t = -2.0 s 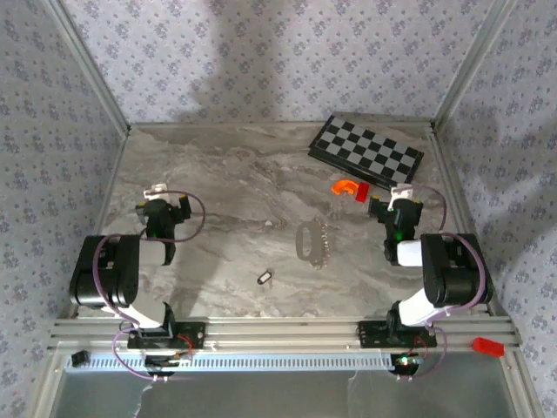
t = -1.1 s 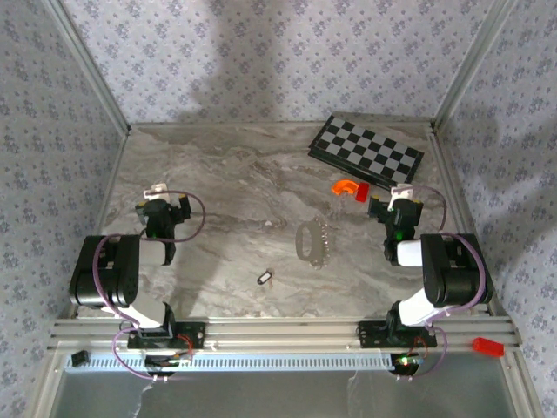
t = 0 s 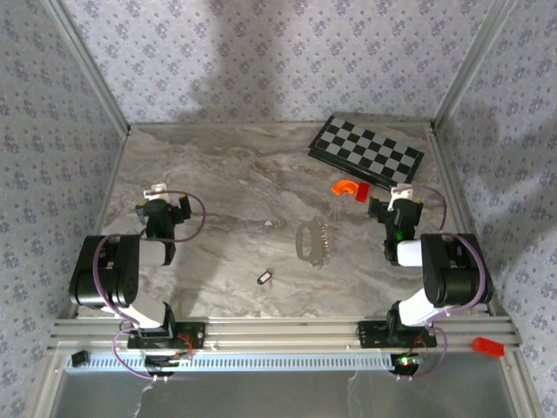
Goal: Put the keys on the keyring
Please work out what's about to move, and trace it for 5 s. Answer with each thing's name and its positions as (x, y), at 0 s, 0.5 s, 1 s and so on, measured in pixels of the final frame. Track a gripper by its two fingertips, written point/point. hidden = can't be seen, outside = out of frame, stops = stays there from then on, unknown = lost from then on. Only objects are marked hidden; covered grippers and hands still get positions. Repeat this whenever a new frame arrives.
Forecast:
robot's left gripper: (148, 203)/(178, 197) (148, 203)/(178, 197) (150, 199)/(180, 194) (170, 195)/(202, 192) (219, 217)/(248, 219) (246, 247)/(267, 251) (256, 256)/(268, 259) (246, 247)/(258, 247) (234, 245)/(246, 244) (228, 246)/(241, 245) (228, 247)/(240, 246)
robot's right gripper: (379, 198)/(409, 202) (379, 198)/(409, 202) (374, 196)/(405, 199) (355, 178)/(389, 178) (317, 222)/(346, 215) (303, 254)/(328, 246) (308, 261)/(330, 257) (288, 266)/(305, 257) (268, 268)/(278, 261) (267, 272)/(274, 267) (268, 274)/(271, 272)

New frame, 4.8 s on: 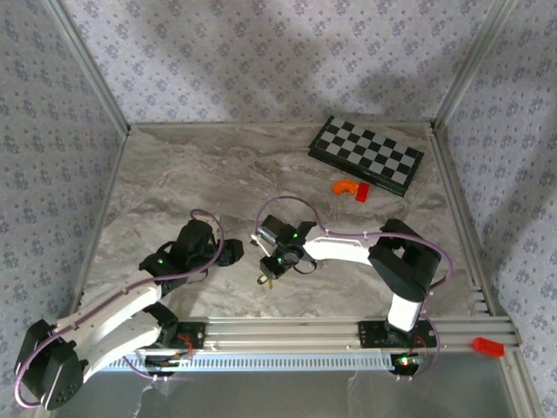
key with black tag: (265, 279) (265, 280) (282, 271) (285, 271) (288, 271) (289, 272) (290, 273) (290, 273) (290, 259) (344, 247) (349, 255)
robot's left gripper: (228, 247)/(240, 246) (228, 247)/(240, 245) (232, 244)/(243, 245) (270, 250)/(276, 261) (280, 258)/(283, 269) (286, 261)/(288, 271) (286, 265)/(286, 266) (285, 265)/(285, 265) (277, 243)/(286, 266) (260, 228)/(279, 245) (268, 234)/(287, 251)
robot's right gripper: (267, 273)/(272, 269) (269, 273)/(270, 273) (274, 265)/(274, 264) (281, 258)/(282, 257) (288, 269)/(288, 269) (289, 270)/(289, 269) (290, 269)/(290, 268) (289, 268)/(289, 267) (293, 250)/(293, 250) (336, 234)/(337, 234) (348, 255)/(349, 255)

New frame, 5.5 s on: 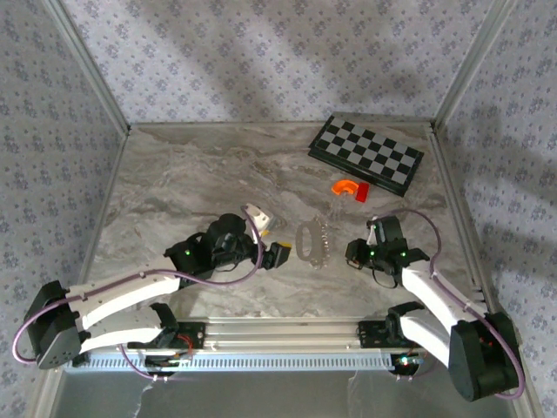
metal keyring plate with rings: (312, 243) (312, 243) (312, 243) (312, 243) (312, 243) (312, 243) (312, 243) (312, 243) (312, 243) (311, 240) (303, 236)
robot's left gripper: (270, 229)/(289, 245) (263, 233)/(282, 245) (263, 234)/(282, 246) (262, 233)/(280, 244) (262, 233)/(280, 244) (262, 233)/(281, 245) (262, 233)/(280, 245) (262, 233)/(280, 245) (262, 232)/(280, 244) (261, 232)/(278, 244) (255, 226)/(267, 242)
robot's right gripper: (348, 252)/(355, 254) (332, 223)/(342, 225) (314, 211)/(321, 211) (309, 215)/(318, 214) (310, 215)/(320, 213) (310, 216)/(318, 214) (311, 216)/(317, 214) (312, 216)/(317, 215) (314, 219)/(317, 218) (316, 220)/(316, 220) (298, 218)/(298, 218)

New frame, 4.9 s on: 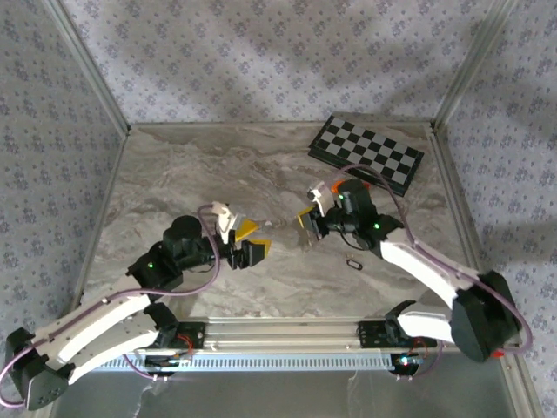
metal keyring plate with rings: (305, 233) (292, 251) (287, 262) (283, 269) (279, 265) (274, 262) (274, 265) stops
robot's left gripper: (256, 227)/(269, 241) (263, 236)/(271, 254) (263, 235)/(267, 255) (268, 234)/(271, 252) (272, 238)/(274, 248) (275, 242)/(276, 248) (276, 246)/(276, 247) (272, 245)/(272, 245) (274, 251)/(274, 252) (275, 254)/(275, 255) (272, 254)/(273, 257)
robot's right gripper: (299, 217)/(299, 217) (288, 221)/(288, 221) (282, 236)/(282, 235) (280, 248)/(280, 247) (280, 248)/(280, 248) (279, 249)/(279, 248) (279, 250)/(279, 248) (286, 252)/(286, 239) (279, 259)/(280, 247) (277, 259)/(277, 253) (277, 257)/(277, 256)

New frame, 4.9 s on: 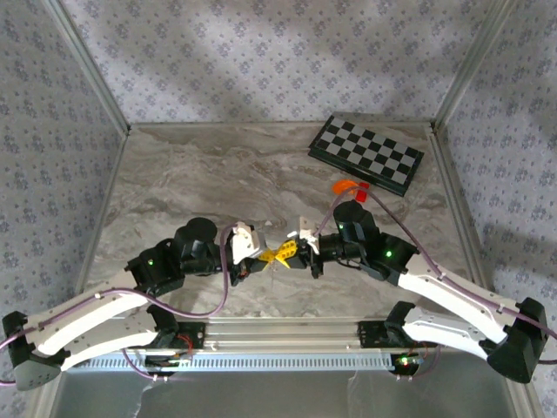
robot's left gripper: (273, 256)/(273, 256) (263, 244)/(267, 258) (269, 244)/(272, 256) (273, 244)/(275, 252) (273, 247)/(275, 254) (274, 250)/(275, 254) (275, 252)/(275, 252) (273, 247)/(273, 247) (263, 248)/(263, 248) (269, 250)/(269, 251) (274, 252)/(274, 253)
robot's right gripper: (277, 257)/(277, 256) (282, 246)/(282, 245) (280, 249)/(280, 248) (279, 251)/(279, 250) (279, 253)/(279, 252) (278, 252)/(278, 252) (278, 253)/(278, 252) (282, 254)/(282, 230) (301, 234)/(321, 224) (335, 253)/(355, 260) (343, 254)/(356, 261)

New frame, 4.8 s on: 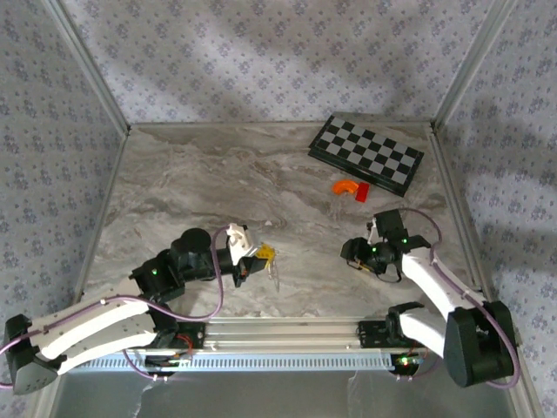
key with black tag: (353, 263) (353, 263) (353, 263) (351, 263) (347, 264) (333, 267) (328, 269) stops
metal keyring plate with rings: (273, 270) (273, 271) (271, 268) (273, 266) (273, 267) (269, 267) (264, 258) stops
robot's left gripper: (273, 252)/(273, 253) (274, 253)/(274, 254) (271, 252)/(271, 252) (270, 250)/(270, 250) (270, 251)/(270, 251) (268, 250)/(269, 251) (260, 243)/(261, 243) stops
robot's right gripper: (343, 255)/(358, 263) (344, 253)/(354, 258) (344, 255)/(352, 259) (345, 258)/(349, 260) (345, 259)/(346, 260) (330, 263)/(331, 263) (323, 268)/(325, 267) (316, 257)/(325, 255) (318, 262)/(324, 261) (317, 267)/(323, 265) (319, 268)/(325, 267)

